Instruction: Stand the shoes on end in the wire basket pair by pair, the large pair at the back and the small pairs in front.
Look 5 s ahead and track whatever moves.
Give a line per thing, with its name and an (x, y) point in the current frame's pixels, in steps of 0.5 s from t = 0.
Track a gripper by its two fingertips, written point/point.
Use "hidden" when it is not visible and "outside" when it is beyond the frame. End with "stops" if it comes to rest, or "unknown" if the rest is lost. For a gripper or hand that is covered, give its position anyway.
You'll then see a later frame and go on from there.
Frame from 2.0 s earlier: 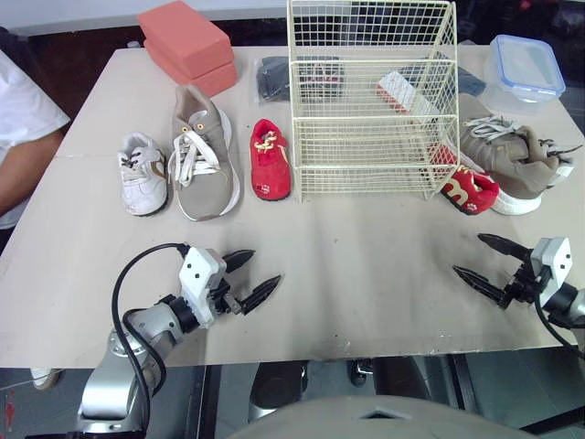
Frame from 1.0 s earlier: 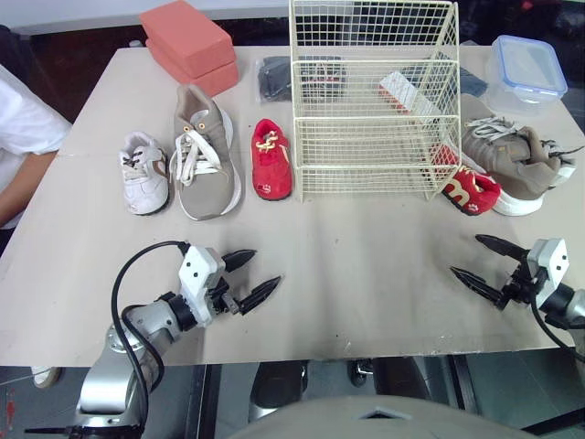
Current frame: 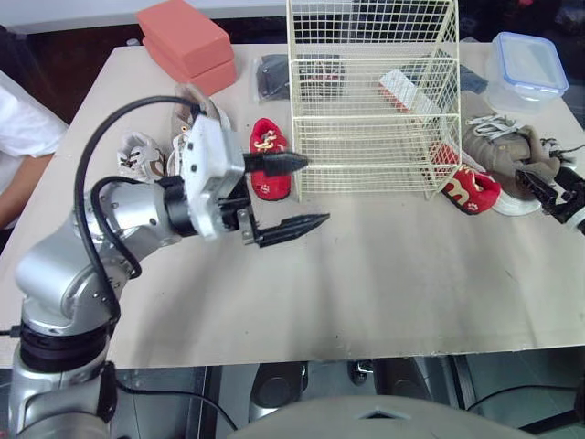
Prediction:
large grey sneaker: (501, 155) (469, 159) (436, 162) (404, 165) (370, 197) (345, 221) (362, 200) (390, 128) (392, 119) (392, 104) (400, 55)
left gripper: (309, 161)/(330, 216) (317, 153)/(331, 215) (324, 146)/(332, 214) (332, 138)/(334, 213) (328, 172)/(324, 221) (326, 197)/(320, 222) (329, 178)/(337, 193) (336, 134)/(349, 146) (343, 129)/(352, 146) (347, 111)/(371, 147) (324, 111)/(358, 157)
right gripper: (555, 171)/(516, 172) (531, 166)/(509, 175) (507, 160)/(502, 177) (483, 155)/(495, 180) (440, 179)/(457, 199) (406, 188)/(423, 213) (418, 149)/(418, 205) (455, 144)/(436, 183) (441, 108)/(429, 122) (435, 74)/(425, 78) outside

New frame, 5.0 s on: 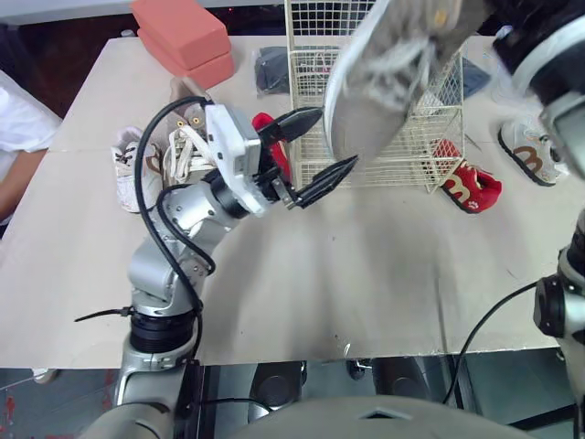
large grey sneaker: (400, 55) (402, 3) (422, 26) (422, 36) (421, 46) stops
left gripper: (324, 111)/(358, 157) (269, 59)/(314, 95) (254, 45)/(303, 83) (259, 51)/(306, 89) (264, 58)/(309, 96) (246, 72)/(291, 105) (187, 85)/(222, 101) (170, 107)/(173, 112) (181, 124)/(188, 131) (185, 132)/(192, 138) (183, 133)/(189, 137)
right gripper: outside outside outside outside (475, 0)/(464, 0) (492, 17)/(460, 27) (422, 91)/(377, 129) (392, 120)/(355, 167) (388, 120)/(350, 168) (383, 125)/(348, 174) (380, 132)/(348, 184)

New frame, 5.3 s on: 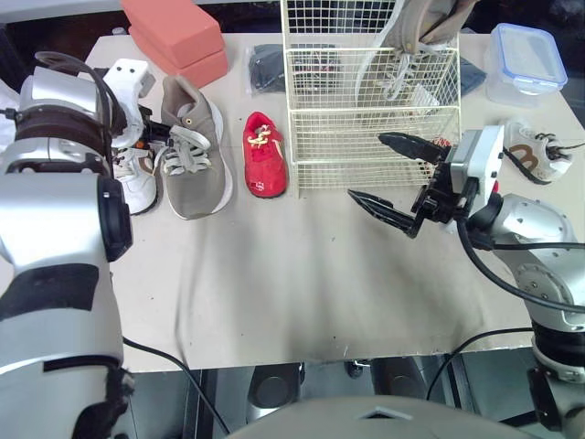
large grey sneaker: (194, 149) (161, 103) (190, 24) (259, 14) (314, 9) (319, 24) (323, 40) (325, 49) stops
small red shoe: (463, 178) (463, 178) (463, 178) (463, 178) (463, 178) (463, 178) (463, 178) (463, 178) (463, 178) (463, 177) (482, 193)
left gripper: (182, 134)/(187, 136) (139, 82)/(144, 84) outside outside outside outside outside (271, 59)/(321, 63) (321, 105)/(345, 156) (337, 141)/(351, 194) (344, 160)/(352, 213)
right gripper: (378, 137)/(347, 190) (380, 119)/(348, 175) (388, 102)/(352, 157) (447, 60)/(396, 104) (495, 28)/(431, 64) (495, 38)/(431, 73) (495, 48)/(431, 82) (518, 72)/(457, 104) (516, 179)/(481, 196) (508, 187)/(484, 196) (527, 210)/(514, 216)

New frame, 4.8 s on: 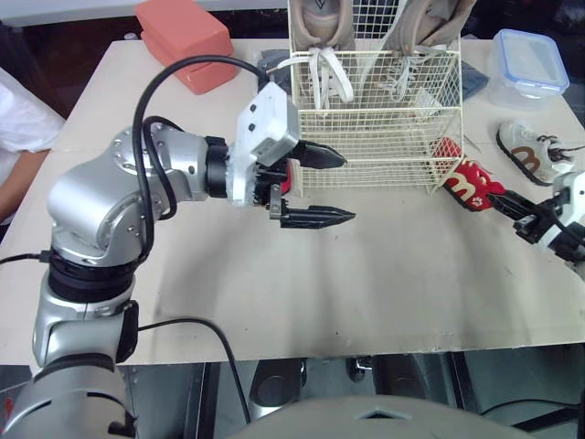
small red shoe: (463, 176) (511, 219) (409, 217) (374, 207) (386, 174) (397, 158) (415, 108) (444, 47) (438, 68) (432, 90) (431, 92)
left gripper: (346, 162)/(356, 216) (339, 158)/(347, 209) (356, 173)/(354, 224) (344, 193)/(346, 219) (356, 178)/(363, 197) (364, 169)/(374, 186) (356, 153)/(371, 179) (338, 128)/(362, 167) (323, 116)/(349, 156) (307, 103)/(337, 145) (287, 112)/(307, 139)
right gripper: (504, 191)/(486, 196) (562, 239)/(555, 247) (458, 212)/(469, 227) (416, 197)/(429, 215) (442, 170)/(431, 223) (435, 152)/(415, 181) (454, 94)/(446, 102) (491, 29)/(480, 35) (479, 60)/(465, 64) (468, 91)/(451, 92) (457, 120)/(435, 139)

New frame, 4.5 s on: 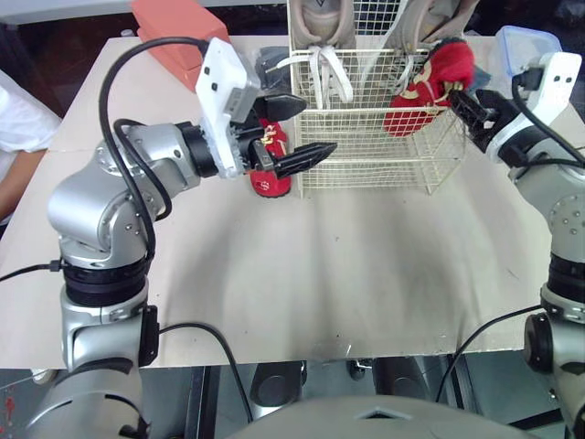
small red shoe: (269, 158) (269, 158) (269, 158) (262, 154) (246, 143) (251, 119) (285, 76) (320, 33) (333, 48) (344, 62) (341, 80)
left gripper: (307, 103)/(337, 145) (287, 112)/(307, 139) (267, 121)/(278, 133) (249, 126)/(254, 130) (235, 126)/(239, 130) (235, 104)/(240, 108) (256, 52)/(263, 54) (277, 0)/(287, 0) (293, 12)/(313, 24) (316, 38)/(332, 49) (306, 68)/(331, 84)
right gripper: (468, 91)/(451, 92) (457, 120)/(435, 139) (446, 149)/(419, 185) (439, 163)/(408, 211) (437, 154)/(405, 206) (444, 143)/(408, 196) (463, 131)/(422, 179) (482, 118)/(435, 162) (485, 118)/(438, 160) (488, 115)/(440, 158) (506, 122)/(456, 160)

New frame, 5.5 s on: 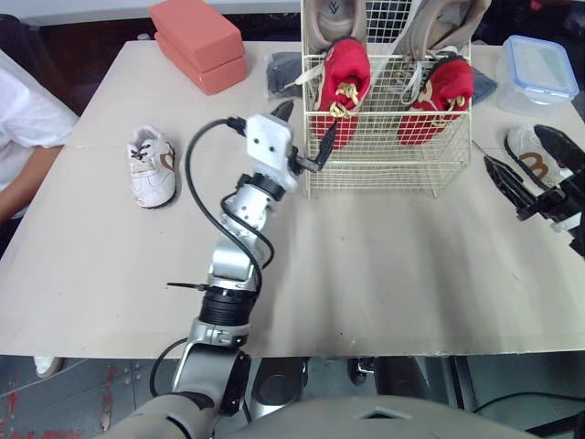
small white shoe: (536, 154) (536, 154) (536, 154) hidden hidden (402, 166) (375, 179) (357, 179) (358, 166) (359, 156) (360, 158)
left gripper: (292, 101)/(336, 122) (316, 91)/(344, 138) (336, 116)/(354, 176) (334, 117)/(350, 175) (331, 118)/(347, 175) (331, 119)/(343, 176) (331, 152)/(339, 199) (332, 172)/(338, 205) (333, 170)/(342, 192) (334, 169)/(345, 182) (335, 171)/(346, 184)
right gripper: (535, 126)/(484, 156) (559, 165)/(548, 162) (551, 165)/(541, 166) outside outside (460, 156)/(472, 175) (424, 169)/(435, 184) (395, 169)/(400, 186) (388, 155)/(381, 178) (384, 144)/(369, 167) (388, 142)/(380, 149)

